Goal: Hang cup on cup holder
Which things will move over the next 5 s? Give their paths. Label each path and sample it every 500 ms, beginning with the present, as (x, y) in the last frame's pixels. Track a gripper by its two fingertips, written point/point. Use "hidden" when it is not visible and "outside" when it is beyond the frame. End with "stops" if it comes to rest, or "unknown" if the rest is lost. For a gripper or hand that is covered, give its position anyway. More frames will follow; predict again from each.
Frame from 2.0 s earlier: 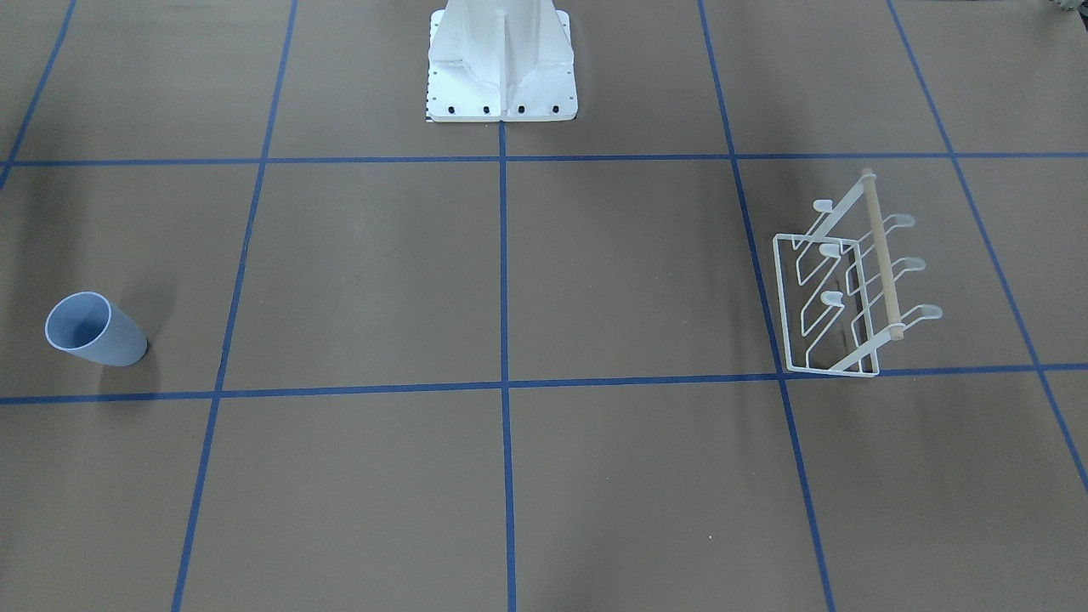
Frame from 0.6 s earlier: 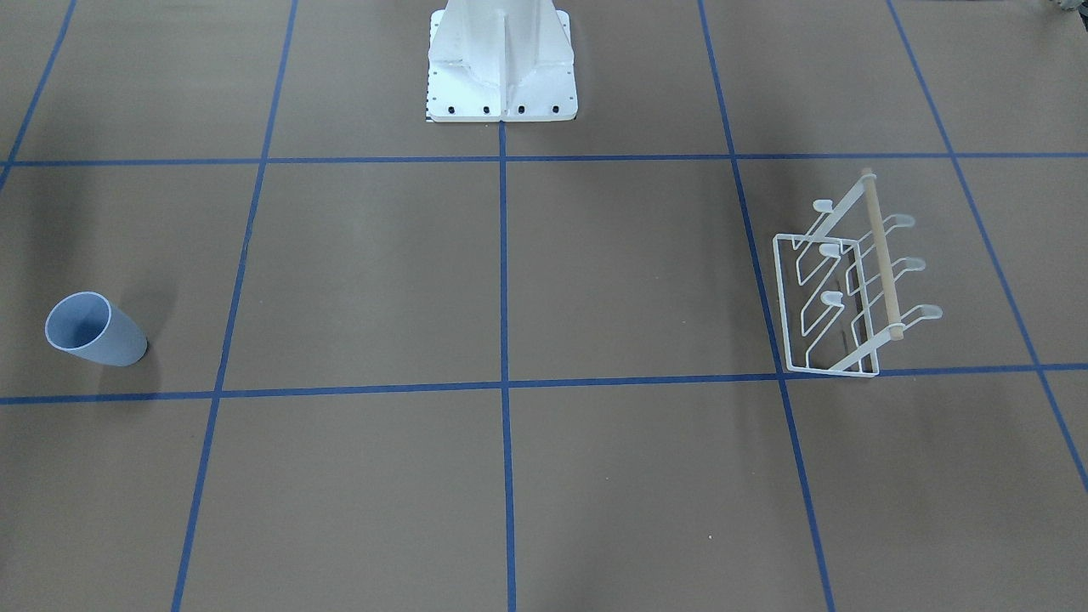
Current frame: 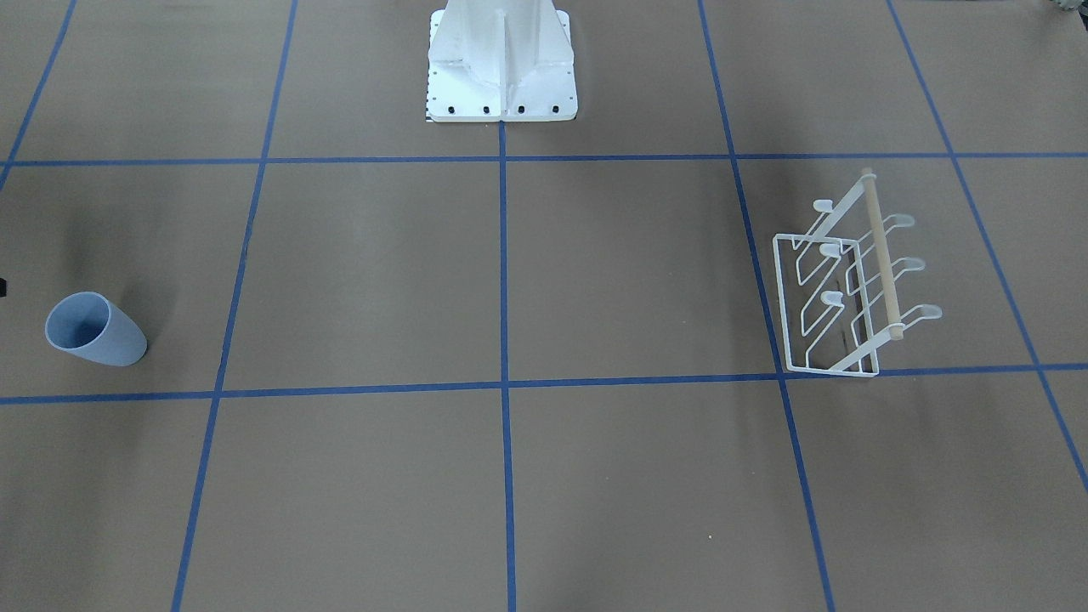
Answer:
light blue cup: (97, 330) (97, 330) (97, 330) (97, 330) (104, 323) (111, 316) (195, 277) (296, 206) (365, 120) (422, 48) (430, 27)
robot's left gripper: outside outside outside outside outside outside outside outside/(1050, 256) (937, 238)/(906, 208) (726, 140)/(709, 86) (572, 49)/outside
robot's right gripper: outside (66, 309)/outside (81, 335)/(6, 353) (89, 333)/(19, 349) (88, 321)/(48, 331) (80, 315)/(77, 316) (152, 281)/(149, 283) (289, 215)/(287, 217) (365, 135)/(364, 138) (404, 66)/(404, 70) (420, 34)/(420, 38)

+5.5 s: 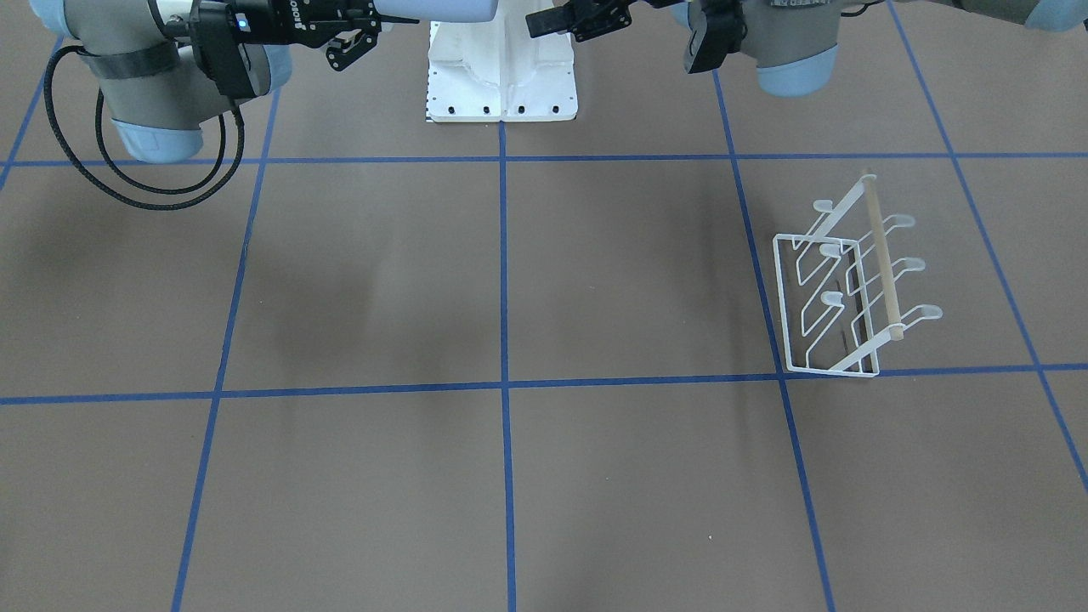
light blue cup: (439, 5) (440, 4) (441, 3) (442, 2) (443, 1) (444, 1) (443, 4) (452, 15) (506, 59) (591, 103) (706, 147)
robot's left gripper: (525, 23)/outside (510, 17)/outside (495, 3)/outside outside outside outside outside outside (555, 53)/(540, 16) (664, 121)/(636, 96) (815, 133)/(786, 115)
robot's right gripper: (422, 7)/(423, 12) outside/(422, 4) (425, 1)/(426, 5) outside/(430, 2) outside/(431, 1) (430, 4)/(431, 10) outside/(421, 46) (361, 10)/(369, 95) (261, 150)/(252, 228) (133, 279)/(93, 333) outside

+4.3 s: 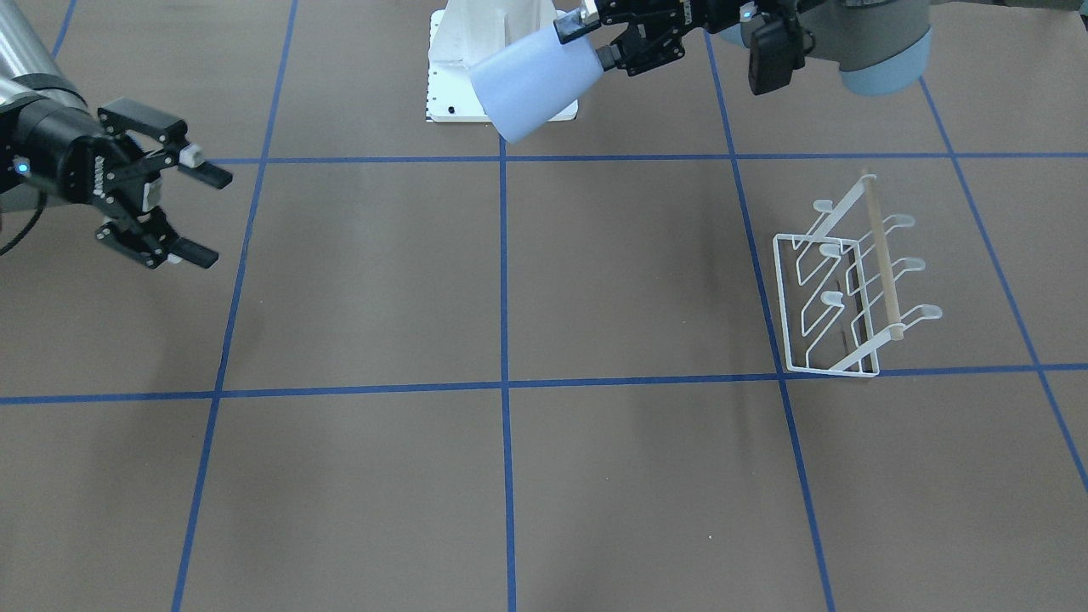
light blue cup: (534, 82) (649, 125) (765, 169) (881, 212) (899, 236) (904, 256) (874, 246) (860, 259) (853, 279) (841, 294) (827, 306)
robot's left gripper: (600, 91)/(578, 60) (738, 133)/(708, 113) (870, 140)/(842, 120) (924, 180)/(893, 164) (972, 225)/(932, 213) (947, 230)/(899, 228) (915, 213)/(863, 216) (887, 231)/(835, 234) (887, 249)/(835, 253) (887, 269)/(837, 273) (890, 290)/(836, 293)
robot's right gripper: (193, 225)/(171, 291) (60, 321)/(7, 364) outside outside outside outside outside stops

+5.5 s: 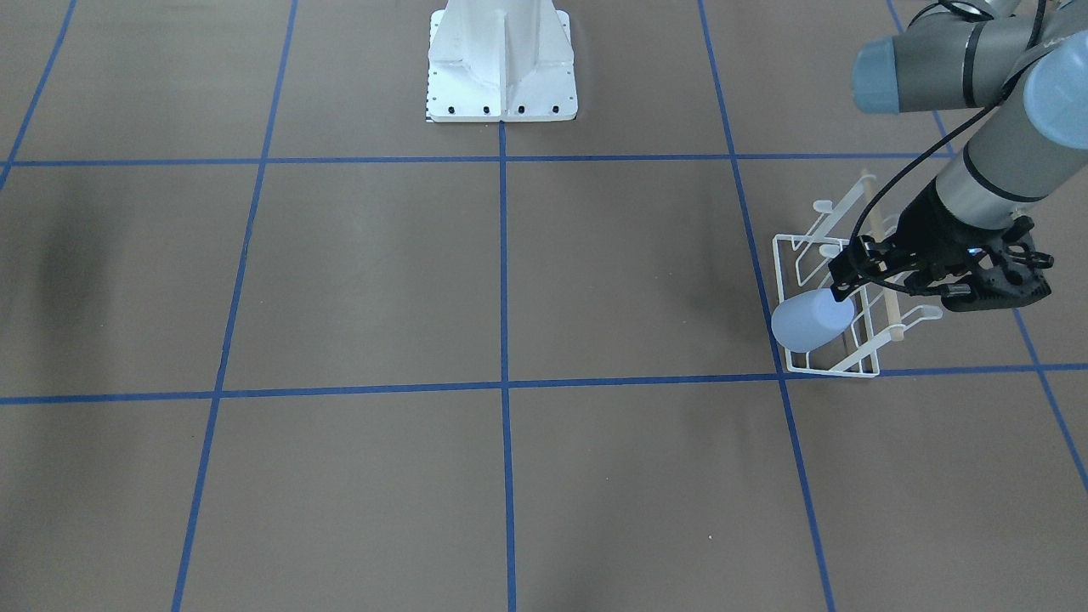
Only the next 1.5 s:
robot's left gripper: (911, 291)/(842, 293) (1069, 291)/(993, 289) outside outside

